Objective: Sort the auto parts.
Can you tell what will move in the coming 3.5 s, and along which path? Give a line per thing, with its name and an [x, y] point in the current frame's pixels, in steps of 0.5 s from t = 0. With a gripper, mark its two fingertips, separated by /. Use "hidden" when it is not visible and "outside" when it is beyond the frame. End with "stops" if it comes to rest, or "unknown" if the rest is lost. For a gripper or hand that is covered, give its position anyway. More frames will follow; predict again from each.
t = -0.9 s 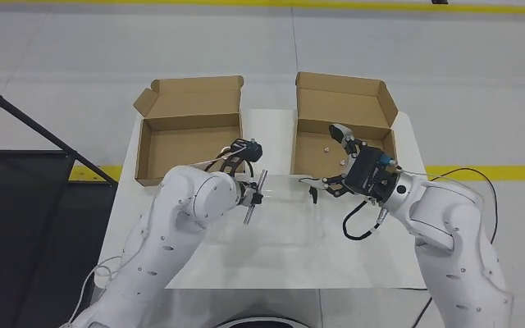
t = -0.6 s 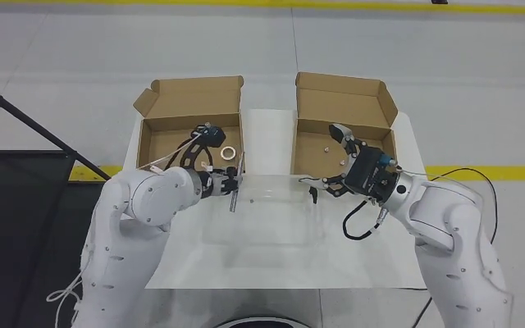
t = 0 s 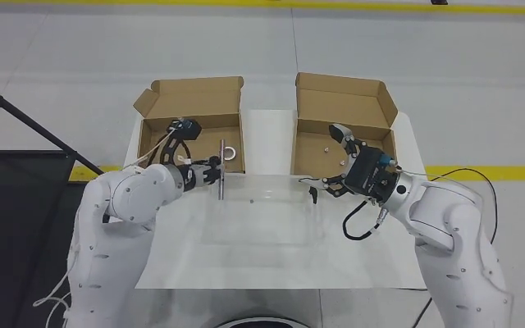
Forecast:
silver metal rod: [221, 169] [178, 129] [202, 142] [199, 149] [199, 154] stops
robot's left gripper: [223, 165]/[224, 165] [179, 125]/[180, 125] [203, 138]/[204, 139] [200, 146]/[201, 147] [184, 137]/[210, 157] [169, 129]/[207, 145] [140, 139]/[184, 143] [142, 152]/[179, 153]
robot's right gripper: [299, 182]/[333, 123] [299, 182]/[333, 123] [299, 182]/[333, 123] [299, 182]/[333, 123] [299, 182]/[333, 123] [299, 182]/[333, 123] [333, 140]/[390, 96] [359, 140]/[420, 109]

